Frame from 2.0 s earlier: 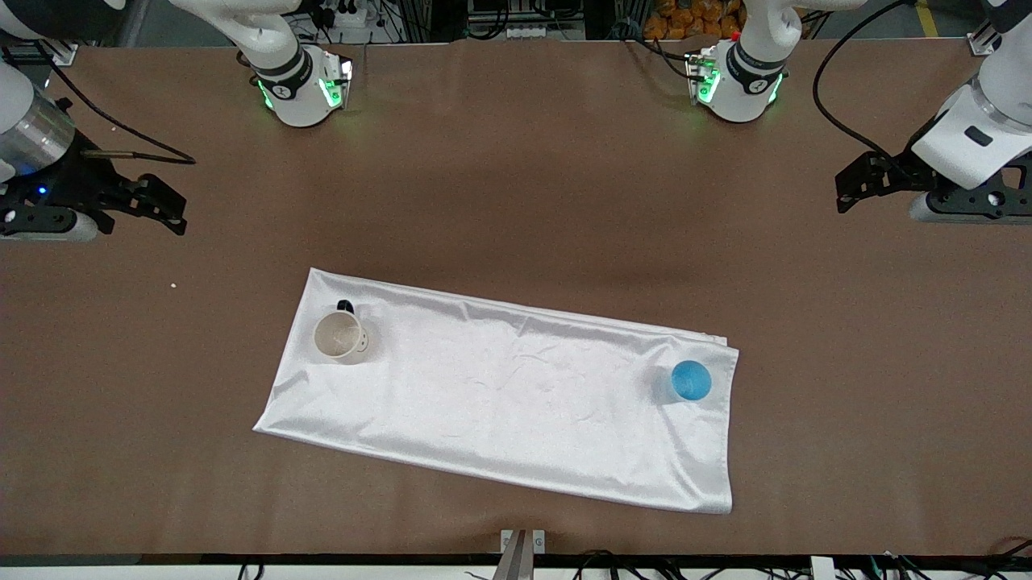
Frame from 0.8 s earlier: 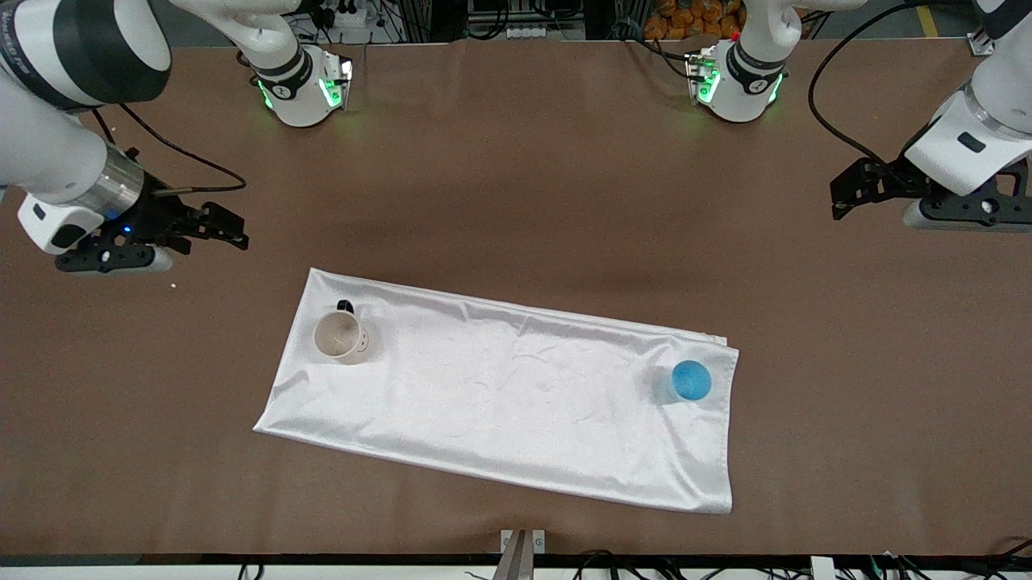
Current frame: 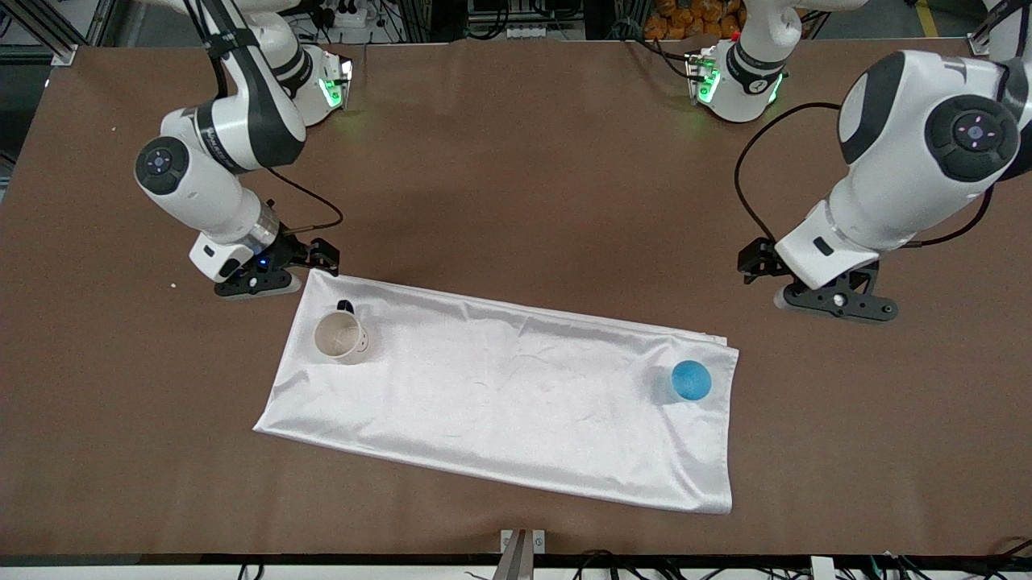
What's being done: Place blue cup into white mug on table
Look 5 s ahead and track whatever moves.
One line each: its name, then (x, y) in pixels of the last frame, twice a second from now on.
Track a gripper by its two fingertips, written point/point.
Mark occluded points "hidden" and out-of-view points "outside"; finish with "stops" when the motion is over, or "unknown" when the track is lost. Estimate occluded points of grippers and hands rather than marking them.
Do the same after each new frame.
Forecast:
white mug with black handle: (340, 335) (340, 335) (340, 335) (339, 342) (339, 342) (339, 343) (345, 347) (352, 351) (409, 320) (466, 275) (486, 253)
robot's left gripper: (747, 280)/(808, 290) (693, 310)/(747, 323) (663, 333)/(711, 347) (654, 348)/(699, 365) (651, 356)/(695, 374) (648, 359)/(690, 378) (654, 364)/(680, 375) (670, 374)/(672, 375) (677, 380)/(679, 381) (707, 373)/(710, 374) (744, 308)/(747, 309)
robot's right gripper: (289, 279)/(334, 272) (324, 299)/(365, 294) (317, 312)/(358, 308) (311, 325)/(352, 321) (314, 328)/(355, 325) (322, 329)/(363, 328) (342, 332)/(352, 331) (353, 331)/(357, 331) (411, 300)/(415, 300) (477, 251)/(481, 251) (510, 213)/(514, 213)

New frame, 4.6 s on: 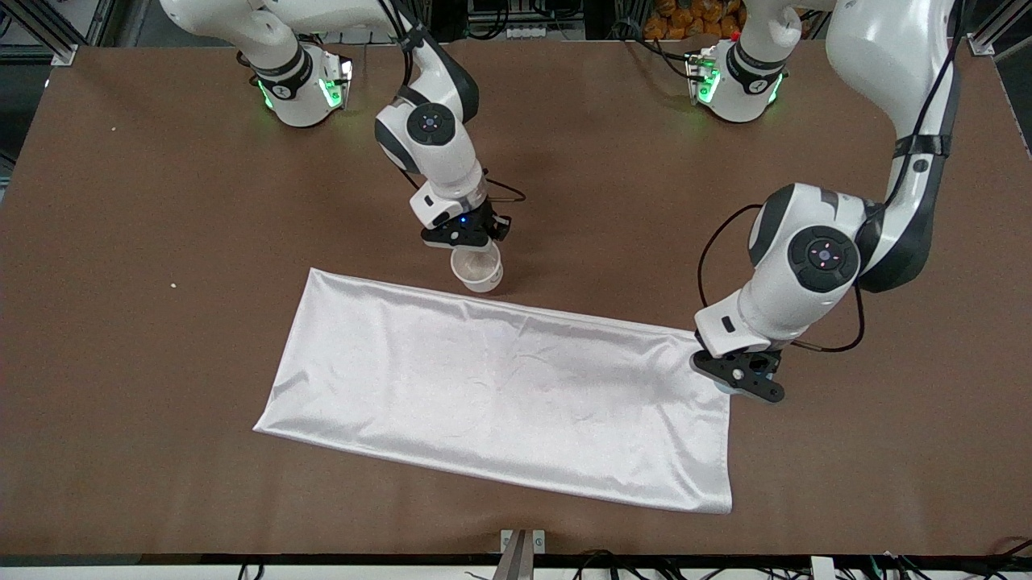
white mug with black handle: (477, 266) (488, 250) (499, 234) stops
blue cup: hidden hidden (795, 219) (791, 221) (764, 234) (697, 247) (613, 258) (534, 214) (506, 209) (503, 216) (503, 219)
robot's left gripper: (718, 364)/(720, 365) (753, 293)/(756, 294) (773, 220)/(776, 220) (770, 211)/(773, 211) (747, 218)/(750, 218) (691, 244)/(694, 245) (589, 246)/(591, 247) (497, 198)/(500, 198) (487, 203)/(489, 203) (481, 207)/(483, 207) (477, 212)/(488, 214)
robot's right gripper: (485, 243)/(489, 244) (512, 209)/(515, 209) (510, 208)/(514, 209) (500, 199)/(526, 206) (486, 183)/(527, 195) (398, 257)/(442, 267) (268, 311)/(314, 319) (248, 315)/(295, 320) (226, 280)/(277, 284) (156, 215)/(219, 217) (127, 230)/(191, 231)

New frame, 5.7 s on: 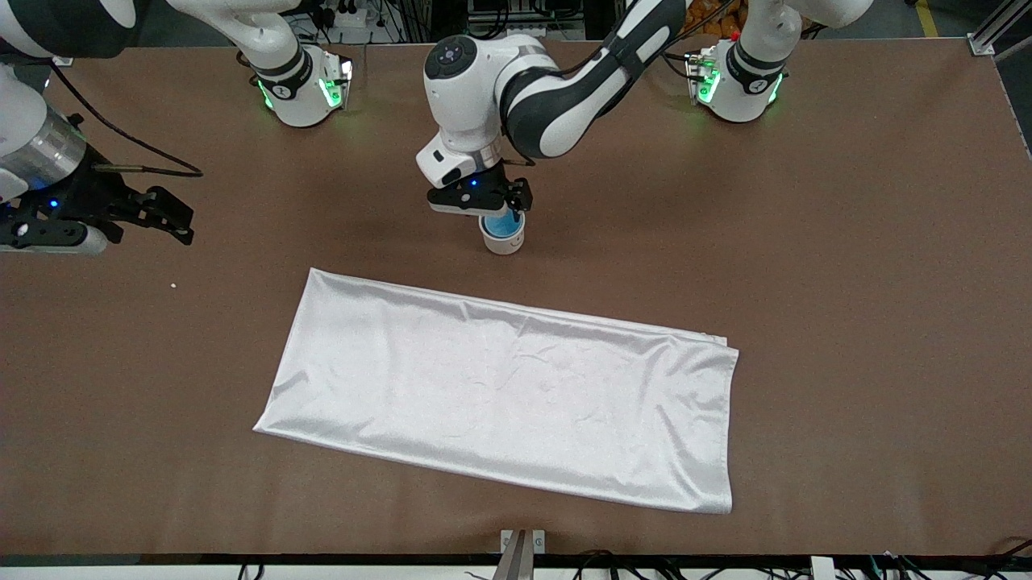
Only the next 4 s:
robot's left gripper: (469, 212)/(514, 217) (544, 214)/(597, 223) (671, 198)/(733, 202) (772, 217)/(833, 211) (824, 228)/(884, 216) (845, 239)/(904, 223) (844, 244)/(904, 228) (830, 246)/(891, 232) (826, 243)/(890, 235)
robot's right gripper: (123, 237)/(188, 239) (108, 221)/(175, 223) (104, 215)/(172, 217) (109, 220)/(176, 221) (110, 220)/(177, 221) (109, 219)/(176, 221) (109, 220)/(176, 221) (108, 218)/(175, 220) (97, 216)/(164, 217)

